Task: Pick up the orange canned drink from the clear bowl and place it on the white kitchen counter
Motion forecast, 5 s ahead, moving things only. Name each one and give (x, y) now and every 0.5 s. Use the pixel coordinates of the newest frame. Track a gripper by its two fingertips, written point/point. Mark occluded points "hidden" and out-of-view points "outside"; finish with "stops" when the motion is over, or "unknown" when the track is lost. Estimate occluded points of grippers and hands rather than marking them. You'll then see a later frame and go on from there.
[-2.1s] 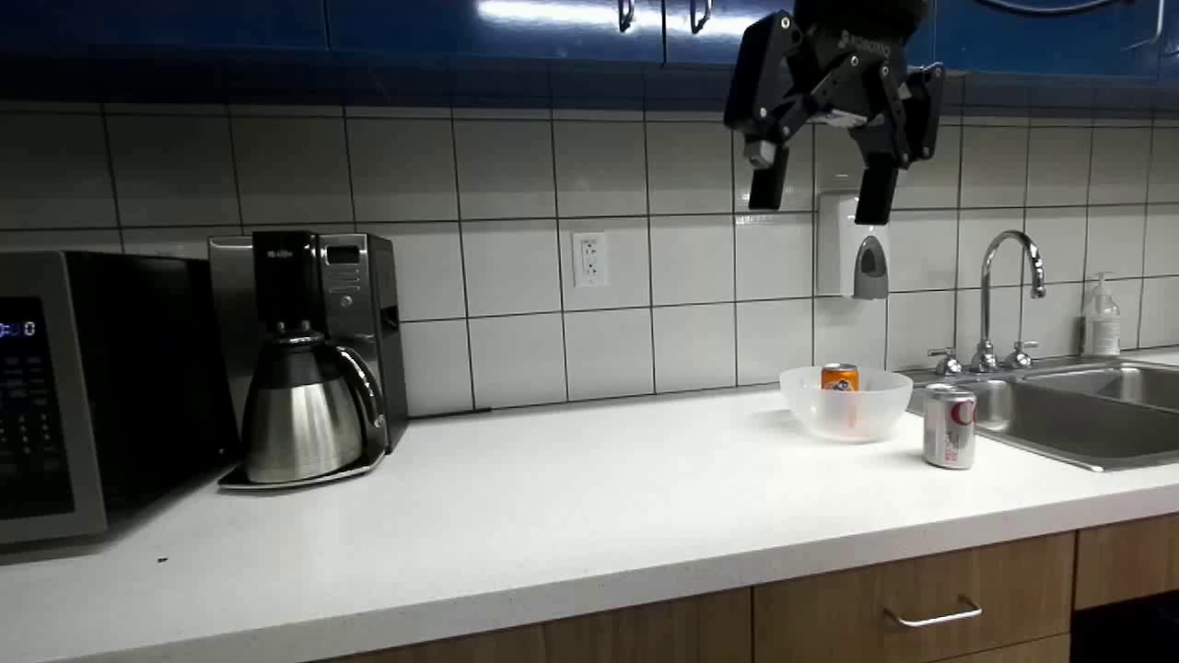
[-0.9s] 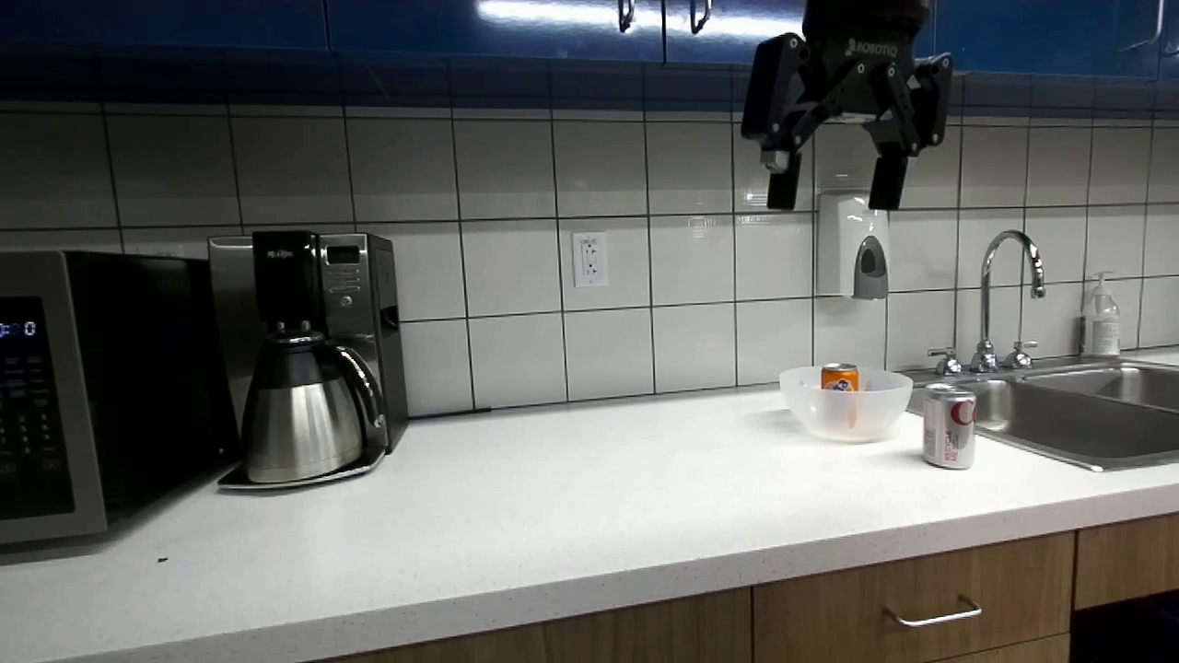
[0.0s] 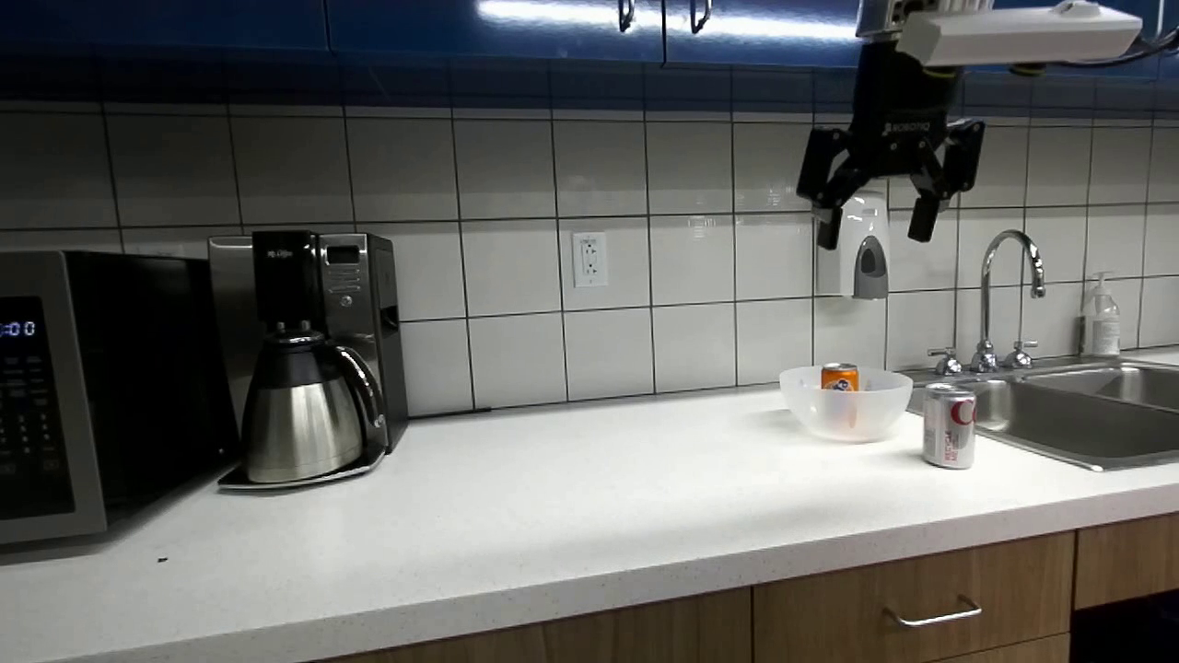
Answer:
gripper: (912, 237)/(830, 247) (942, 286)/(863, 294) (939, 319)/(865, 325) (931, 323)/(863, 329) (915, 337)/(851, 341) (898, 350)/(839, 356) (883, 358)/(827, 363) (873, 364)/(820, 369) (866, 376)/(814, 381) (862, 381)/(811, 386) (859, 383)/(814, 387)

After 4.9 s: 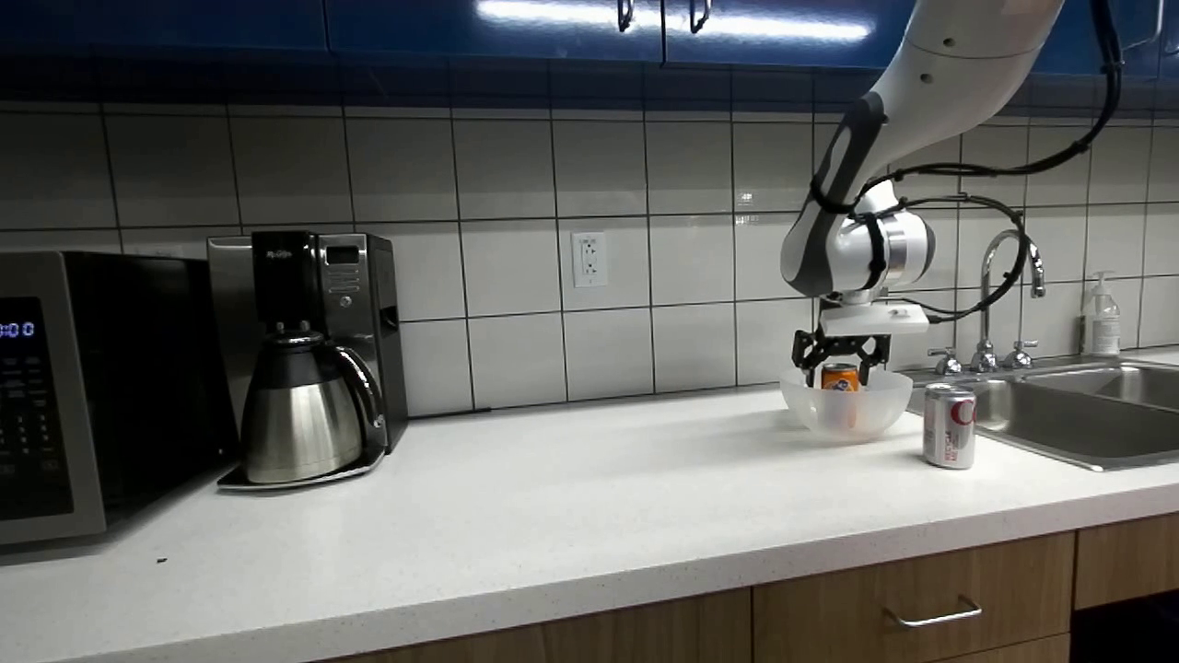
orange Fanta can: (840, 396) (843, 396) (844, 394) (841, 387) (833, 370) (821, 346) (810, 322) (793, 325) (780, 344) (778, 372) (780, 397)
gripper: (861, 382)/(812, 386) (856, 388)/(823, 390) (859, 388)/(825, 390) (857, 378)/(824, 381) (847, 361)/(814, 363) (835, 334)/(802, 336) (825, 313)/(792, 315) (807, 315)/(773, 316) (792, 338)/(757, 339) (791, 364)/(755, 366) (791, 388)/(754, 390)

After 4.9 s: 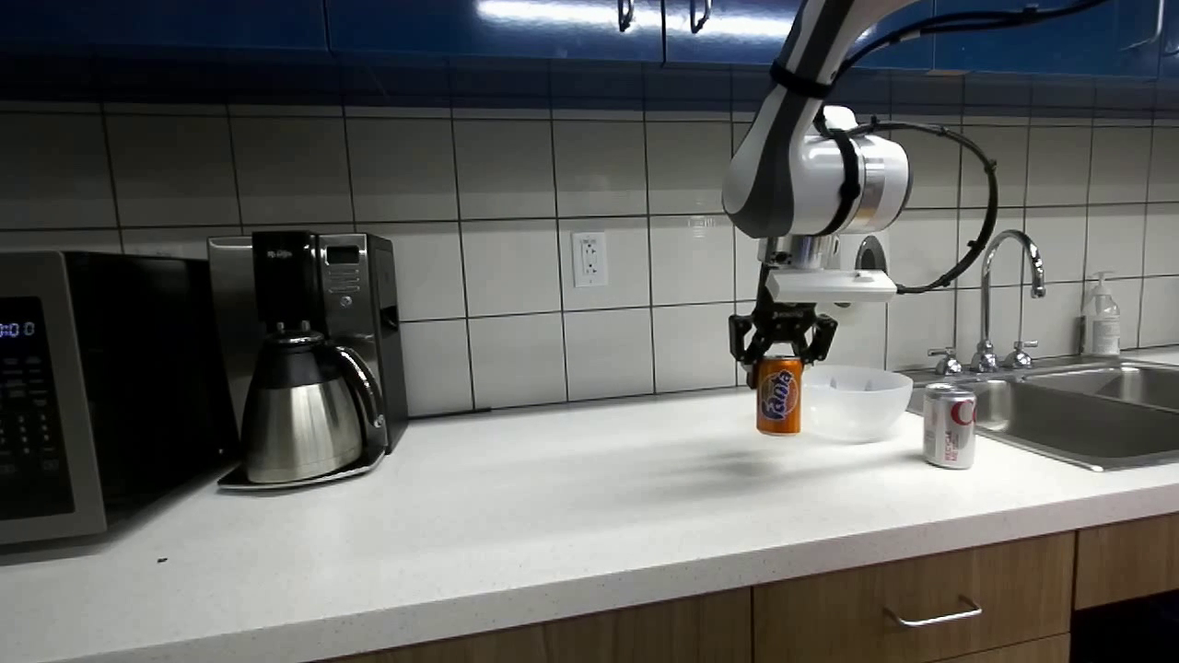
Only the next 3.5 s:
orange Fanta can: (779, 394) (787, 413) (794, 427) (803, 441) stops
gripper: (791, 385)/(754, 387) (798, 402)/(760, 404) (805, 415)/(767, 418) (813, 427)/(775, 430) (830, 420)/(770, 426) (820, 385)/(761, 389) (816, 355)/(753, 357) unknown

